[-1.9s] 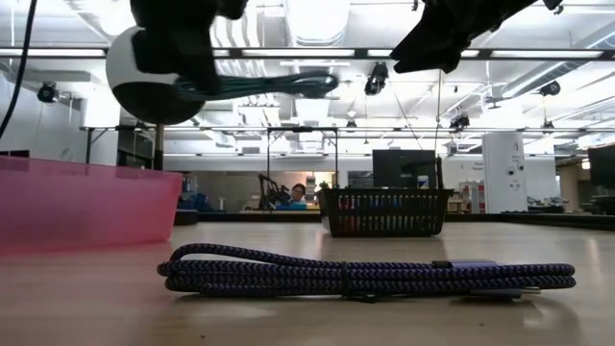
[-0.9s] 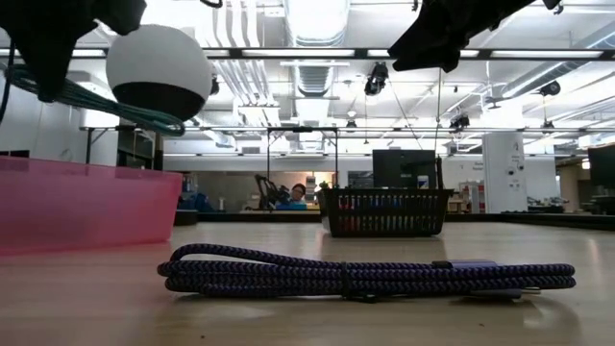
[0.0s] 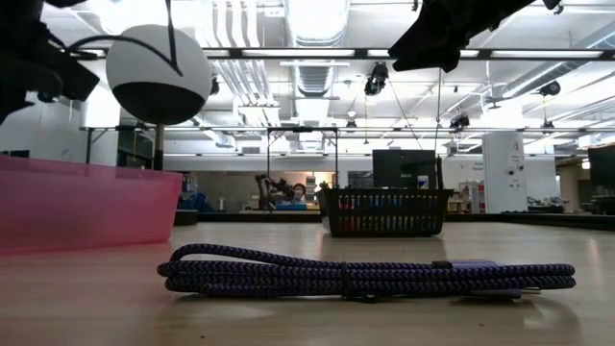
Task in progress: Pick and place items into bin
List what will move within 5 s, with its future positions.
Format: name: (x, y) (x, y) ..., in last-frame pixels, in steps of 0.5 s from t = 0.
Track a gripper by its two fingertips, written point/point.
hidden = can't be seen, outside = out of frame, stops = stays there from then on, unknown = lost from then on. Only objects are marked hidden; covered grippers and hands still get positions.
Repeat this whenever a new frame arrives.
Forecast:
white coiled cable: hidden hidden hidden hidden hidden hidden hidden hidden hidden (160, 121) (184, 134)
robot's left gripper: outside outside (95, 84)/(103, 62) outside outside outside outside outside outside (154, 90)/(152, 87) (171, 116)/(171, 115)

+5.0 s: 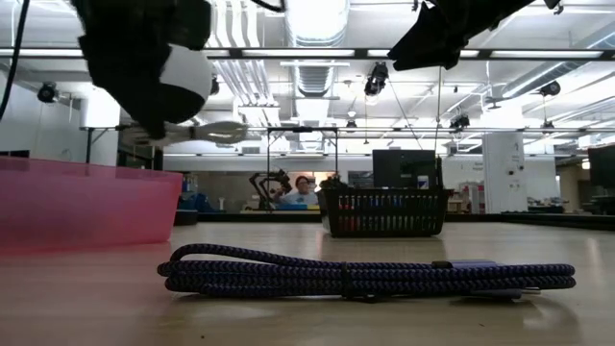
white coiled cable: (184, 134) (128, 122) (41, 139) hidden hidden hidden hidden hidden hidden hidden hidden
purple braided cable: (365, 276) (365, 276) (365, 276) (365, 276) (365, 276) (365, 276) (365, 276) (365, 276) (365, 276) (349, 276) (271, 170)
robot's left gripper: (171, 116)/(171, 115) (115, 106)/(116, 105) outside outside outside outside outside (250, 118)/(240, 62) (272, 214)/(259, 178) (262, 242)/(260, 238) (137, 150)/(137, 150)

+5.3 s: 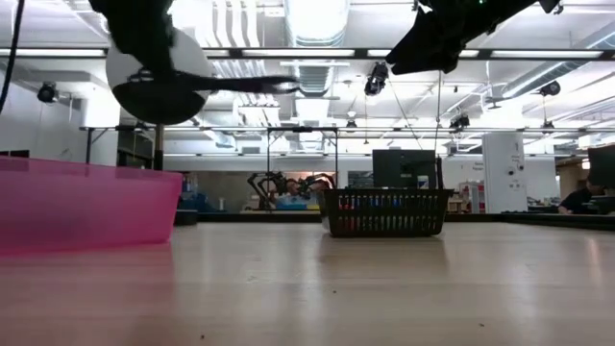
purple braided cable: (213, 83) (136, 139) (81, 203) (60, 229) stops
robot's left gripper: (184, 59)/(184, 59) (49, 95)/(49, 95) (7, 117)/(9, 115) (199, 65)/(204, 53) outside outside outside (150, 21)/(150, 21) (149, 23)/(149, 23) (148, 21)/(148, 21) (152, 44)/(152, 44)
robot's right gripper: (387, 64)/(391, 73) (385, 70)/(389, 78) (382, 81)/(387, 88) (382, 81)/(387, 88) (381, 79)/(386, 87) (381, 79)/(386, 87) (380, 78)/(387, 88) (370, 60)/(379, 75) (371, 12)/(371, 31) outside (481, 49)/(481, 49)

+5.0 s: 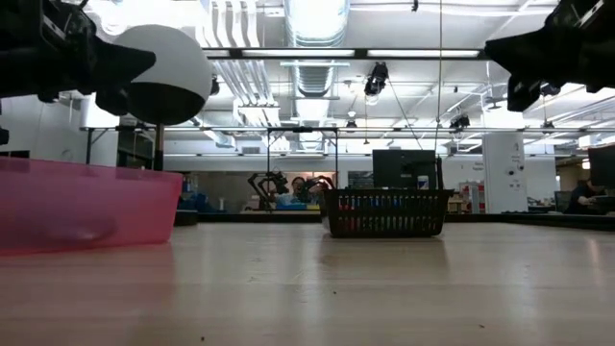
robot's left gripper: (152, 44)/(152, 44) (150, 53)/(150, 53) (151, 55)/(151, 55) stops
robot's right gripper: (481, 49)/(481, 49) (485, 55)/(485, 55) (482, 64)/(482, 64) stops

